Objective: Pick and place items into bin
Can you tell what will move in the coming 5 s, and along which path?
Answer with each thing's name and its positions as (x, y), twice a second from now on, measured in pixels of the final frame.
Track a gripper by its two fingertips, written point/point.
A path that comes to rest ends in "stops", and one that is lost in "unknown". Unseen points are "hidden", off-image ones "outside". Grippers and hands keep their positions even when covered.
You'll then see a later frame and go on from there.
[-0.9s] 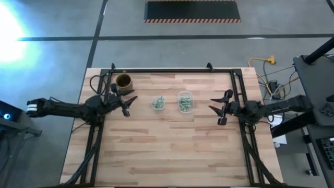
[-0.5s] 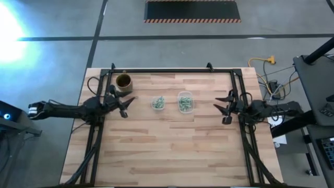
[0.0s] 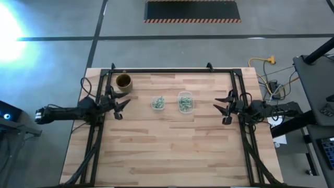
robot's left gripper: (130, 95)/(132, 100) (125, 91)/(128, 97) (130, 100)/(130, 106) (132, 103)/(132, 109) (132, 107)/(132, 113) (133, 111)/(132, 117) stops
robot's right gripper: (214, 105)/(215, 100) (213, 105)/(215, 100) (214, 105)/(215, 100) (213, 105)/(214, 101) (213, 105)/(214, 101) (212, 106)/(213, 102) (212, 114)/(212, 109) stops

